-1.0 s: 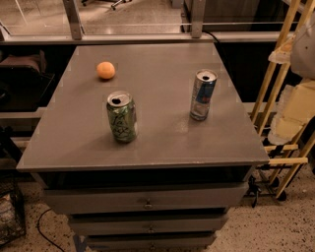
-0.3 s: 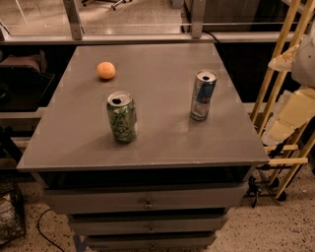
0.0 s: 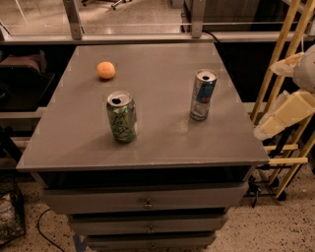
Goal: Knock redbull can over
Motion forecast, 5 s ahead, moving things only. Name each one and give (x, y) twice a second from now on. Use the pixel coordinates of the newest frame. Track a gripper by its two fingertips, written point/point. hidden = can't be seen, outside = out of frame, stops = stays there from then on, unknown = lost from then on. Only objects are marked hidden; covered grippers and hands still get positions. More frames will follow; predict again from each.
blue and silver Red Bull can: (203, 95) (203, 95) (203, 95) (203, 95) (203, 95) (201, 96) (197, 97) (195, 94) (199, 81) (199, 82) (194, 89)
robot gripper: (256, 135)/(272, 68) (236, 125)/(255, 68) (220, 120)/(239, 69) (213, 120)/(233, 75) (205, 120)/(224, 77) (197, 116)/(214, 78) (190, 109)/(202, 83) (187, 100)/(195, 81) (190, 89)/(196, 68) (191, 92)/(192, 70) (188, 102)/(183, 79)

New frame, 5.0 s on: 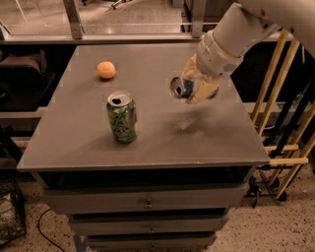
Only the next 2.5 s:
blue and silver Red Bull can: (194, 89) (194, 104) (195, 110) (195, 110) (194, 114) (194, 117)
robot gripper: (188, 102)/(183, 79) (193, 118)/(182, 96) (194, 125)/(181, 102) (194, 125)/(181, 103) (204, 131)/(174, 96) (215, 137)/(167, 89)

